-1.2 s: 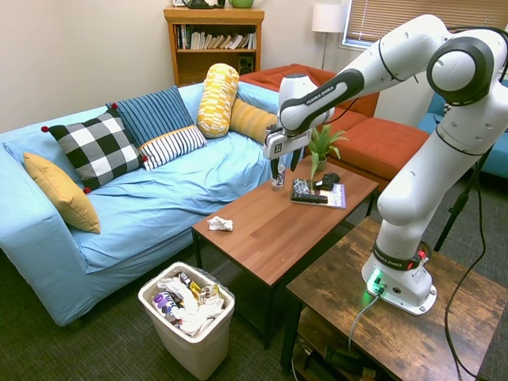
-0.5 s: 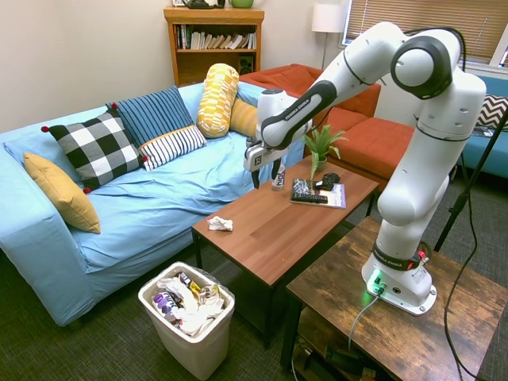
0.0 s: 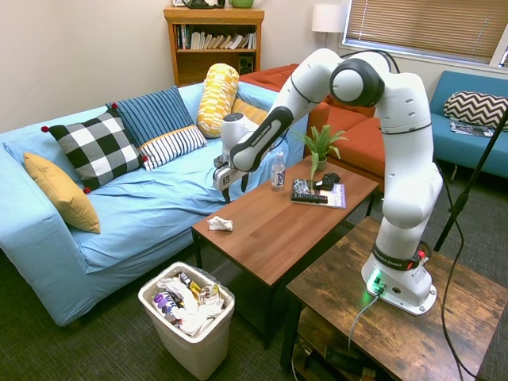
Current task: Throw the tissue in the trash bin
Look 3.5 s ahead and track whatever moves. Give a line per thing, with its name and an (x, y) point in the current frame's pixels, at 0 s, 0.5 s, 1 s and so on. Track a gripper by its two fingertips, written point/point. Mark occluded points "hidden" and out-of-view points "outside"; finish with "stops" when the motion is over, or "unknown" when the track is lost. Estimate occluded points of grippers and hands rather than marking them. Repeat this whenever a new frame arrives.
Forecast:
crumpled white tissue: (220, 224) (220, 224) (220, 224) (221, 224) (223, 222) (214, 217) (196, 233) (188, 252)
robot gripper: (228, 202)/(243, 192) (219, 219)/(234, 208) (218, 227)/(231, 217) (218, 227)/(228, 219) (221, 224)/(226, 219) (214, 219)/(217, 215) (196, 235)/(199, 230) (187, 252)/(190, 248)

